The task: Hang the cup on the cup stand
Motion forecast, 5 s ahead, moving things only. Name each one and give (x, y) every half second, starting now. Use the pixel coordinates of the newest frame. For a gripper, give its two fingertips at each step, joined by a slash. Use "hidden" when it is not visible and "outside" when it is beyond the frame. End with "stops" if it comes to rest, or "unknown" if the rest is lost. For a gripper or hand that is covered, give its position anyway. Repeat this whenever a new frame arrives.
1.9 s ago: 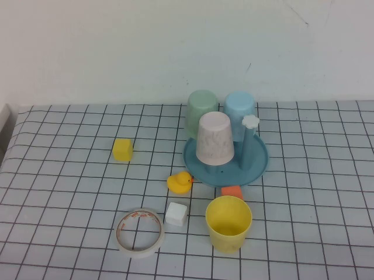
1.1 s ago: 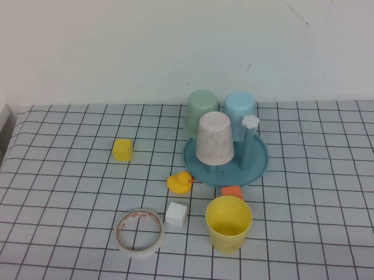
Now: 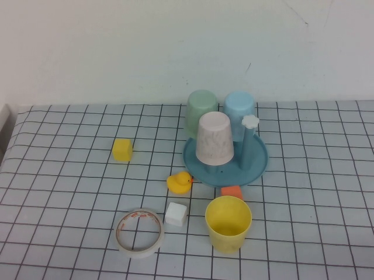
yellow cup: (228, 223) (228, 223) (228, 223) (228, 223) (228, 223) (228, 226) (223, 197) (225, 154) (232, 107) (246, 98) (249, 99)
robot's left gripper: outside (37, 244)/(37, 244) (100, 171)/(100, 171) (185, 185)/(185, 185) (202, 194)/(225, 213) (210, 215)/(223, 224) (212, 181)/(213, 181) (192, 142)/(193, 143) (197, 81)/(197, 82) (213, 81)/(214, 82) (214, 80)/(214, 81)
robot's right gripper: outside outside outside outside outside outside outside outside outside outside (310, 68)/(311, 107)

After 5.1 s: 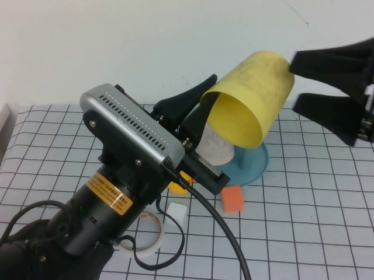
yellow cup: (249, 99) (248, 100) (246, 101) (254, 95) (267, 85) (258, 82) (252, 100) (250, 117) (252, 142) (248, 141) (248, 141)
robot's left gripper: (214, 80)/(214, 81) (212, 80)/(213, 80) (212, 80)/(213, 80) (200, 80)/(232, 102) (163, 163)/(168, 167) (135, 210)/(135, 210) (129, 215)/(129, 216) (127, 214)/(127, 214) (124, 221)/(125, 221) (79, 260)/(79, 260) outside
robot's right gripper: (292, 63)/(296, 101) (235, 60)/(246, 96) (231, 60)/(242, 93) (236, 48)/(255, 65) (255, 62)/(287, 43) (234, 76)/(261, 60) (229, 95)/(254, 81) (228, 105)/(252, 91) (230, 97)/(260, 85) (278, 57)/(281, 56) (352, 102)/(352, 102)

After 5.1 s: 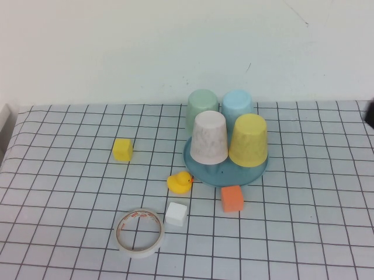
robot's right gripper: (373, 109)/(373, 109) outside outside outside outside outside outside stops

